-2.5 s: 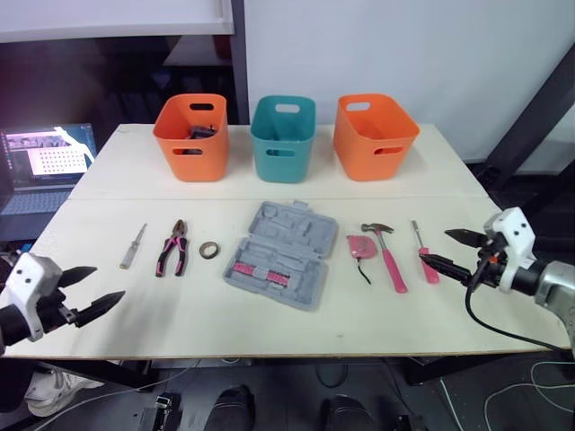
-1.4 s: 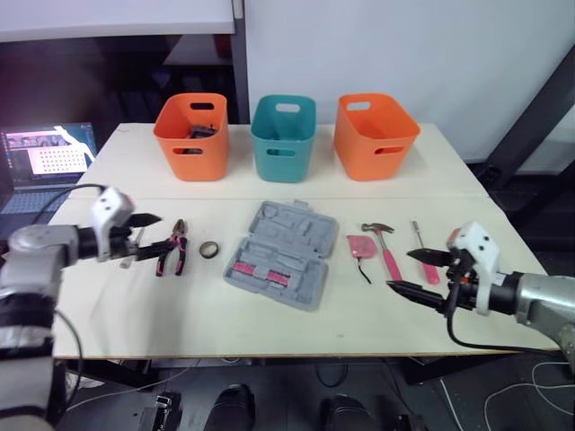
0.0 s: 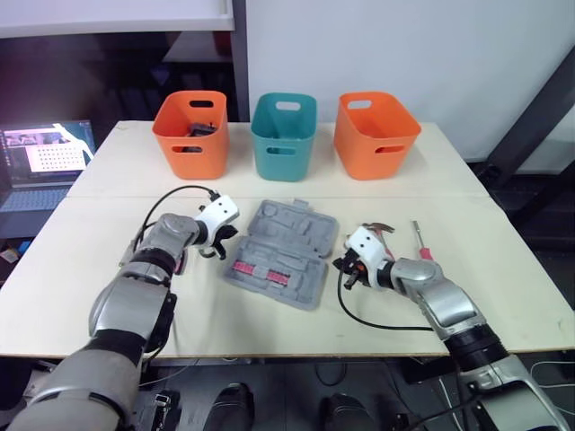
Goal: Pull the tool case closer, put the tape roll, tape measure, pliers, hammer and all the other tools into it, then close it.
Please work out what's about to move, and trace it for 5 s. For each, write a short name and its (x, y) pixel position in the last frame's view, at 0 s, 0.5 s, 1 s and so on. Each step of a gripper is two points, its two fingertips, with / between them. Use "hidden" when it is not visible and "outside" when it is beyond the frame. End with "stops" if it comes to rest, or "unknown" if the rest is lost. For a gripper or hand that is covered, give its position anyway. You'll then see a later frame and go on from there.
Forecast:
gray tool case: (281, 256) (283, 263) (286, 270) (287, 279) (287, 297) (285, 305) (284, 310) (287, 314) stops
left gripper: (238, 231)/(236, 233) (242, 242)/(241, 244) (246, 253)/(246, 255) (249, 265)/(249, 268) (245, 288)/(245, 291) (242, 298)/(242, 301) (241, 303)/(241, 305) (243, 305)/(243, 308) (202, 281)/(208, 290) (155, 266)/(169, 284) (135, 264)/(156, 284)
right gripper: (334, 261)/(332, 263) (331, 265)/(330, 267) (328, 269)/(328, 271) (326, 276)/(326, 277) (326, 290)/(326, 293) (325, 297)/(325, 299) (325, 302)/(325, 305) (327, 303)/(327, 305) (372, 298)/(367, 306) (414, 286)/(402, 303) (410, 259)/(394, 287)

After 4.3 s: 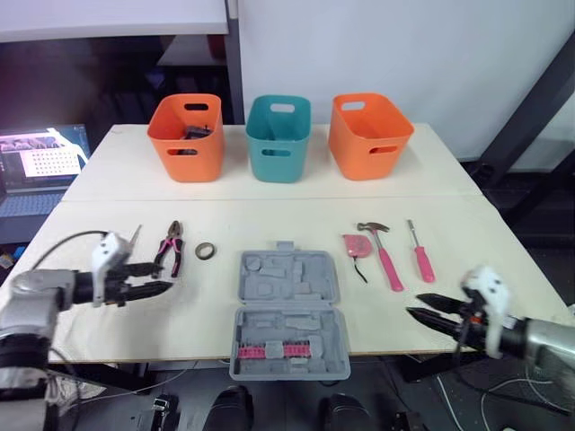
black tape roll: (203, 251) (203, 251) (203, 251) (203, 251) (207, 250) hidden hidden (217, 238) (240, 250) (255, 261) (254, 261)
left gripper: (163, 267)/(174, 284) (143, 264)/(161, 284) (123, 262)/(148, 284) (156, 261)/(185, 286) (184, 257)/(218, 262) (195, 251)/(225, 252) (201, 248)/(221, 249) (208, 240)/(223, 242) (242, 245)/(249, 253) (262, 254)/(264, 266) (261, 255)/(264, 267)
right gripper: (415, 296)/(405, 309) (411, 269)/(398, 293) (408, 242)/(390, 277) (367, 233)/(350, 270) (350, 220)/(337, 261) (350, 210)/(335, 251) (352, 205)/(336, 246) (355, 207)/(338, 247) (356, 219)/(338, 259) (359, 223)/(338, 262) (362, 219)/(340, 258)

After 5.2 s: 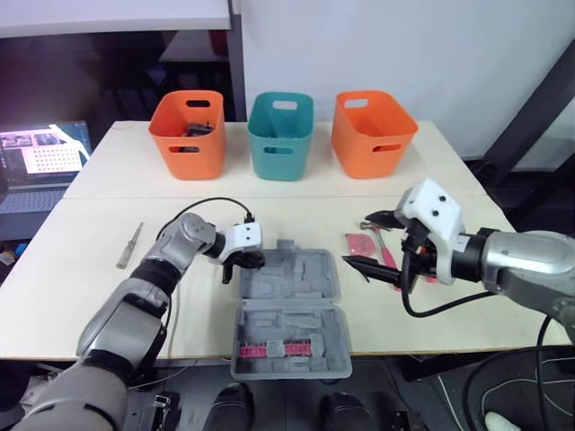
left gripper: (261, 254)/(264, 266) (256, 247)/(257, 260) (250, 241)/(251, 254) (262, 246)/(263, 252) (263, 259)/(262, 265) (215, 226)/(226, 251) (97, 282)/(124, 303) (149, 253)/(169, 280) (242, 237)/(253, 274) (249, 235)/(263, 269) (249, 237)/(263, 271)
right gripper: (364, 217)/(341, 257) (362, 220)/(340, 258) (360, 222)/(338, 260) (359, 223)/(337, 260) (359, 222)/(337, 260) (394, 251)/(368, 279) (476, 310)/(439, 325) (452, 273)/(418, 291) (393, 255)/(365, 268) (368, 257)/(353, 267) (356, 260)/(350, 267)

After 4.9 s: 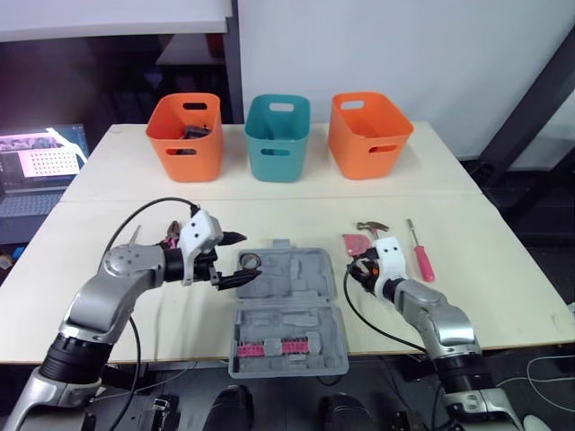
pink tape measure: (357, 246) (355, 248) (353, 291) (354, 304) (354, 312) (355, 312) (358, 312) (358, 312) (357, 312) (360, 309) (339, 276)
left gripper: (248, 237)/(262, 271) (251, 237)/(266, 270) (264, 249)/(277, 285) (265, 250)/(277, 286) (257, 253)/(268, 289) (232, 259)/(244, 295) (214, 266)/(227, 303) (212, 271)/(223, 308) stops
right gripper: (356, 260)/(349, 267) (356, 263)/(354, 266) (355, 311)/(352, 313) (356, 326)/(353, 329) (371, 331)/(359, 339) (381, 305)/(366, 333) (363, 282)/(368, 326) (357, 293)/(369, 334) (349, 293)/(359, 330) (351, 295)/(358, 327) (334, 261)/(336, 292)

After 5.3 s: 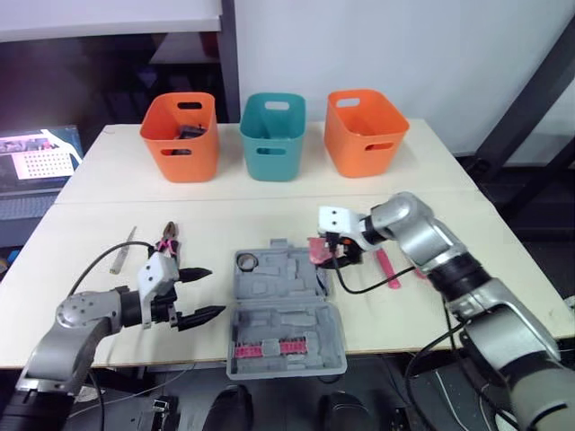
pink tape measure: (323, 251) (314, 255) (305, 260) stops
left gripper: (213, 272)/(226, 307) (212, 276)/(226, 311) (210, 280)/(226, 315) (207, 283)/(222, 317) (213, 275)/(228, 310) (221, 265)/(235, 300) (225, 258)/(240, 291) (222, 252)/(237, 286) (181, 262)/(201, 289) (110, 279)/(141, 295) (108, 274)/(142, 287)
right gripper: (319, 236)/(320, 266) (311, 242)/(312, 270) (304, 248)/(305, 274) (305, 245)/(305, 272) (305, 239)/(307, 277) (310, 242)/(307, 260) (311, 248)/(307, 261) (318, 247)/(313, 260) (365, 262)/(352, 279) (445, 297)/(412, 317) (442, 282)/(407, 301)

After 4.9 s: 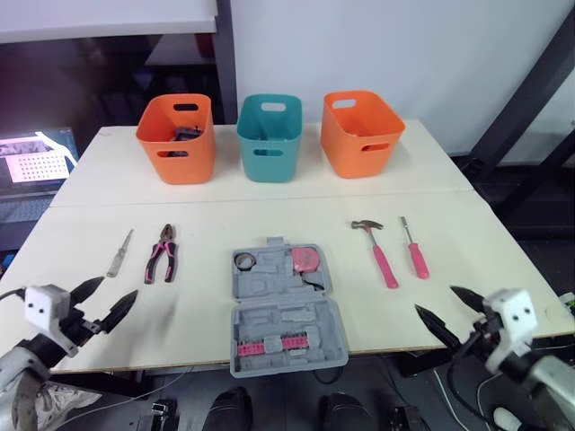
pink and black pliers: (164, 252) (167, 251) (169, 250) (171, 249) (171, 249) (170, 249) (168, 251) (167, 254) (190, 251) (227, 244) (265, 238)
left gripper: (104, 277)/(138, 290) (122, 266)/(155, 274) (140, 255)/(172, 258) (156, 246)/(185, 246) (161, 245)/(183, 246) (161, 245)/(181, 247) (159, 247)/(180, 250) (158, 249)/(178, 254) (187, 246)/(201, 255) (234, 237)/(240, 255) (282, 229)/(278, 254)
right gripper: (450, 286)/(414, 304) (410, 263)/(381, 288) (369, 239)/(347, 271) (338, 220)/(322, 257) (345, 217)/(326, 253) (348, 217)/(328, 252) (350, 221)/(331, 255) (353, 225)/(334, 259) (343, 227)/(328, 259) (325, 227)/(315, 258) (307, 227)/(302, 256)

